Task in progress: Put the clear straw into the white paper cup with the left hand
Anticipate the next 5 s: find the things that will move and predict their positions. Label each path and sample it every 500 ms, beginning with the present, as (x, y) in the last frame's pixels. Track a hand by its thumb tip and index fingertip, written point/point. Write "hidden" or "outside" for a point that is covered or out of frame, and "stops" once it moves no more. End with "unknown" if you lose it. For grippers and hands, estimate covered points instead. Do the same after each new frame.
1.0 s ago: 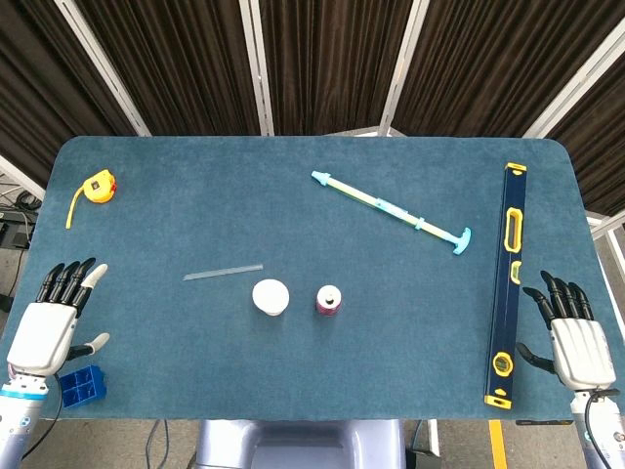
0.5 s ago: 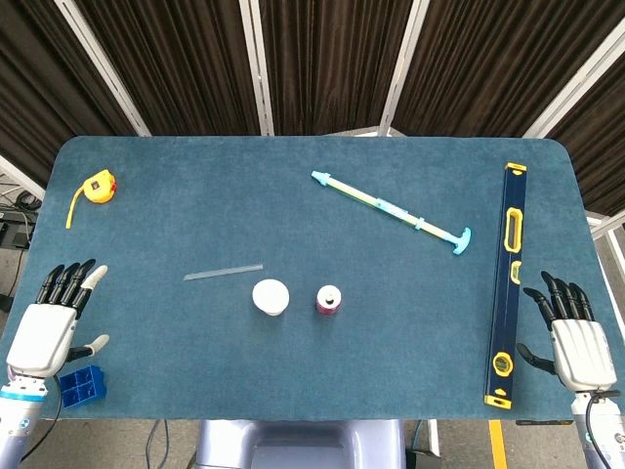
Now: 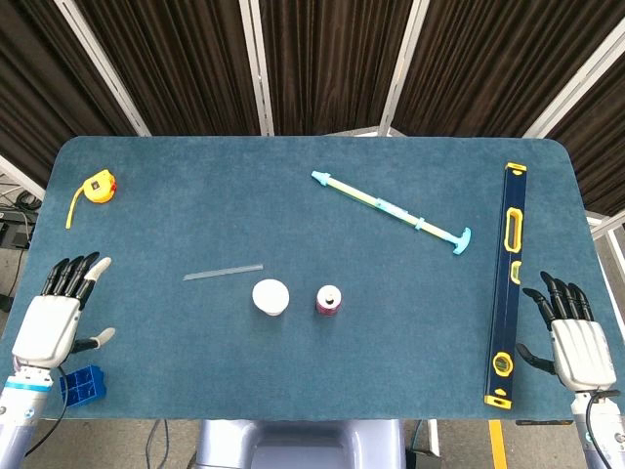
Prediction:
clear straw: (224, 273) (224, 273) (224, 273) (224, 273) (224, 273) (224, 273) (224, 273) (221, 269) (220, 261) (234, 259) (261, 270)
left robot hand: (113, 330)/(109, 259) (144, 298)/(145, 255) (194, 277)/(195, 258) (222, 274)/(223, 260) (227, 273)/(229, 261) (229, 275)/(231, 263) (230, 277)/(231, 267) (227, 273)/(229, 267) (227, 264)/(229, 256) (241, 261)/(241, 253) (261, 273)/(262, 264)

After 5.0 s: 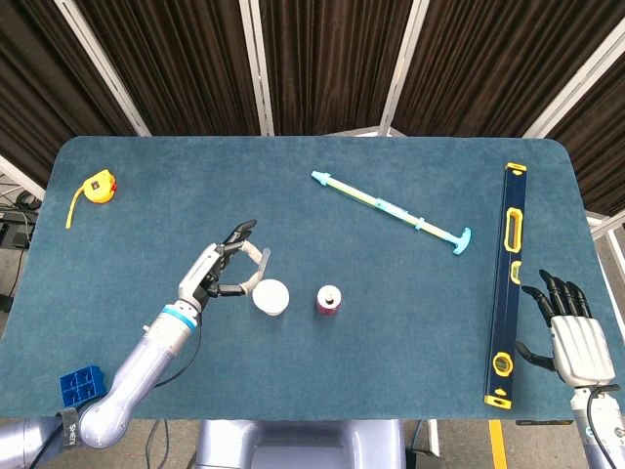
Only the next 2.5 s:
clear straw: (261, 270) (266, 278) (274, 282) (281, 282) stops
left robot hand: (261, 273)/(262, 264) (266, 278)/(267, 271) (274, 285)/(276, 278) (265, 289)/(271, 268) (227, 299)/(234, 260) (191, 311)/(197, 250)

